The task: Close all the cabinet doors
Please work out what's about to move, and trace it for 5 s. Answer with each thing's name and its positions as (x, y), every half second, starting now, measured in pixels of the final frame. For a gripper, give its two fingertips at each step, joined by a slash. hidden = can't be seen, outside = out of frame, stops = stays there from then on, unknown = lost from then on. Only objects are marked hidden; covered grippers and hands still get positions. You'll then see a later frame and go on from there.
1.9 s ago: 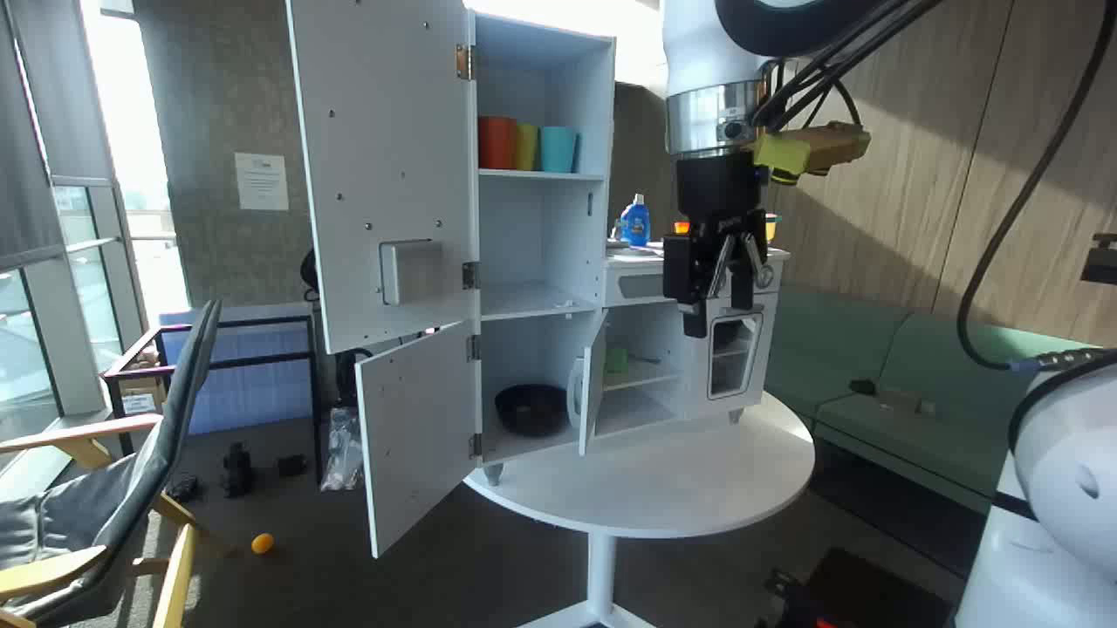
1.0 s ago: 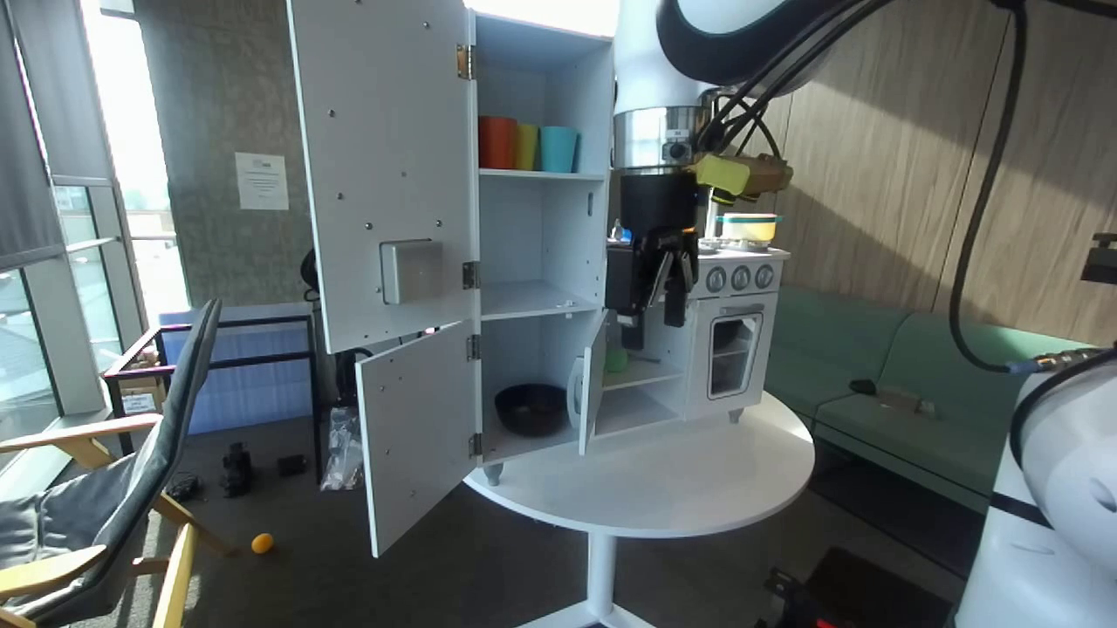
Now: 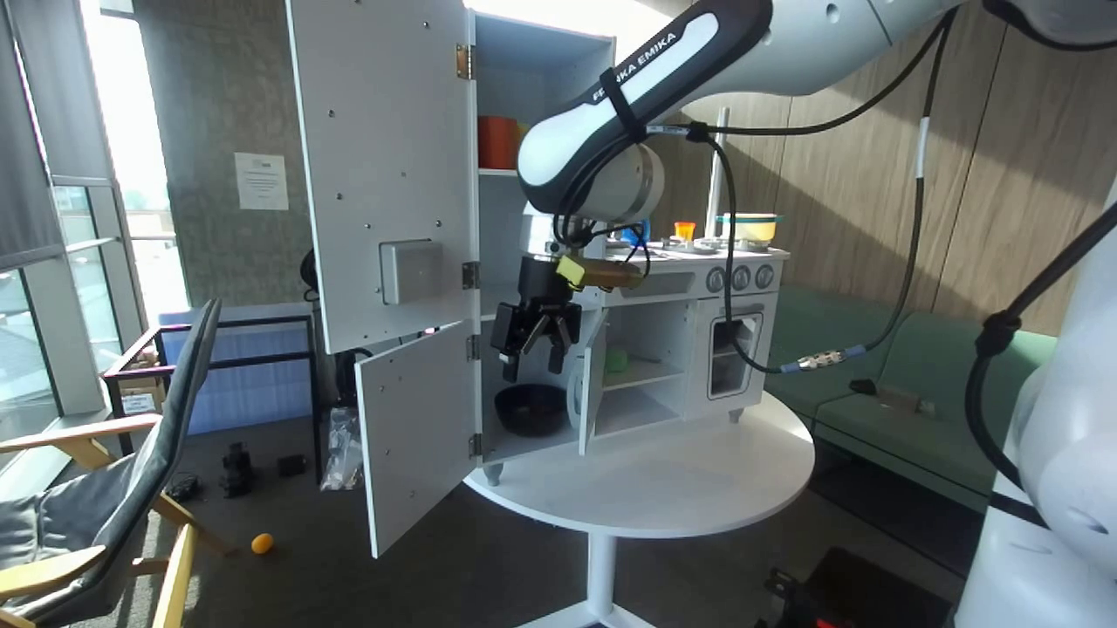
small white cabinet door: (592, 375) (592, 375) (622, 374) (653, 369) (660, 363) (663, 357) (657, 351) (648, 346) stops
gripper: (554, 372)/(513, 381) (557, 343)/(513, 348) (620, 335)/(575, 335) (664, 325)/(617, 328) (700, 325)/(651, 332) (729, 313)/(684, 328) (705, 326)/(661, 332) (690, 353)/(649, 344) (642, 329)/(597, 316) (554, 321)/(492, 308) (455, 334)/(383, 321)

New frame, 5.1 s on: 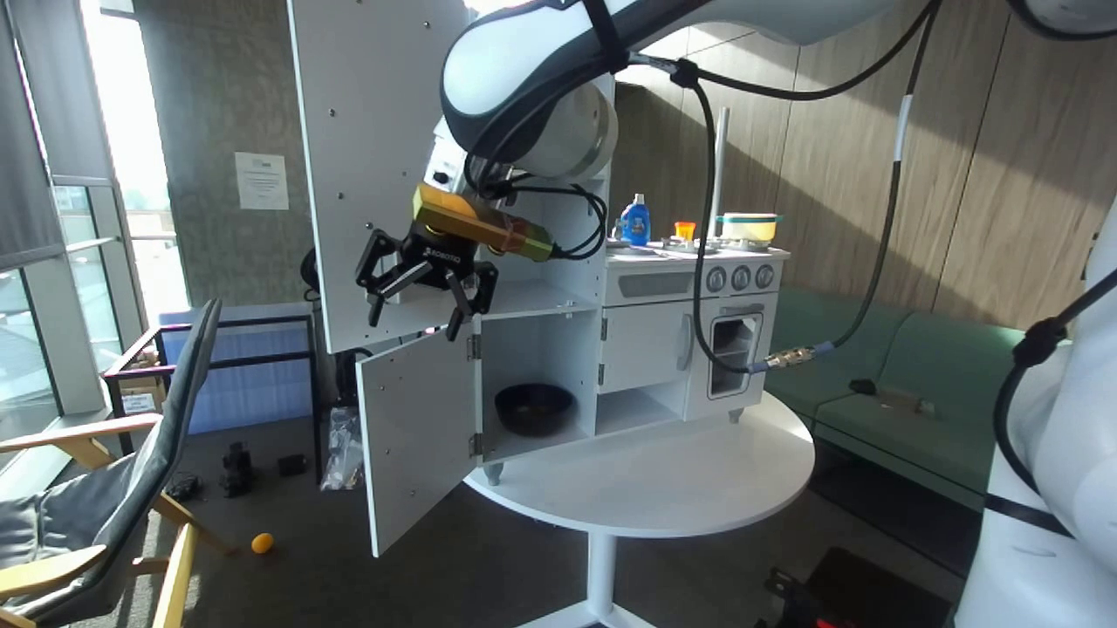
medium white freezer door: (419, 427) (419, 427) (419, 427) (419, 427) (442, 433) (504, 428) (522, 409) (536, 389) stops
gripper: (448, 337)/(377, 324) (425, 352)/(358, 342) (431, 350)/(368, 338) (447, 367)/(386, 360) (485, 368)/(423, 371) (569, 352)/(510, 367) (631, 327)/(580, 340) (633, 322)/(584, 329) (574, 267)/(513, 271) (488, 205)/(410, 191) (402, 186)/(314, 157)

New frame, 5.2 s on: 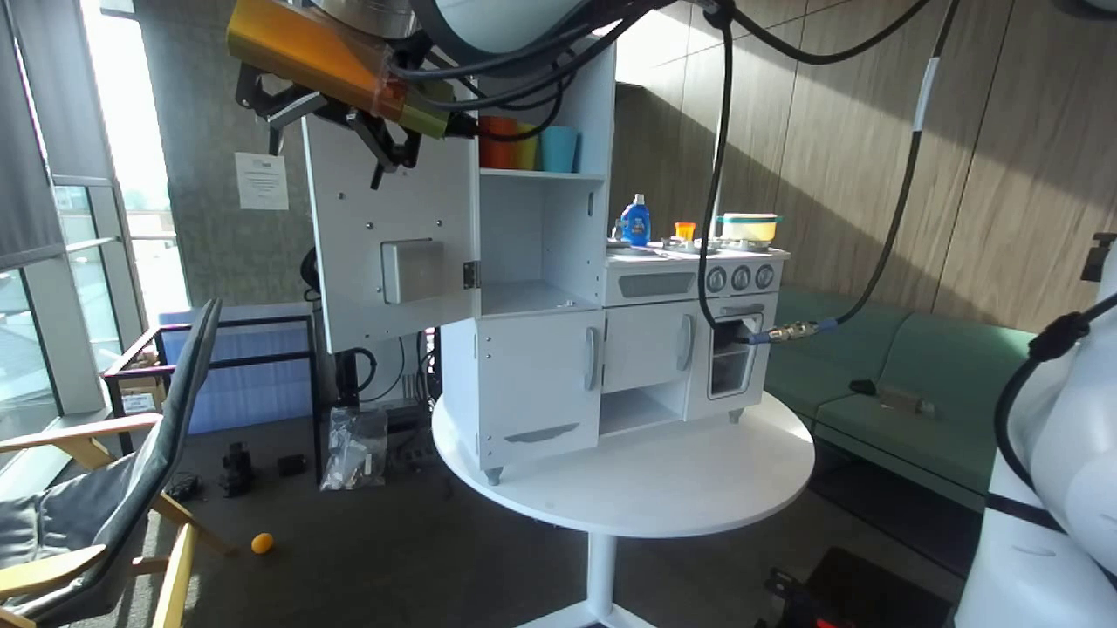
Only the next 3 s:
tall white fridge door: (387, 164) (387, 164) (390, 164) (407, 164) (450, 162) (508, 164) (543, 168)
gripper: (372, 179)/(280, 148) (349, 183)/(265, 155) (378, 183)/(306, 164) (415, 216)/(346, 213) (490, 204)/(422, 207) (583, 218)/(515, 221) (636, 225)/(579, 222)

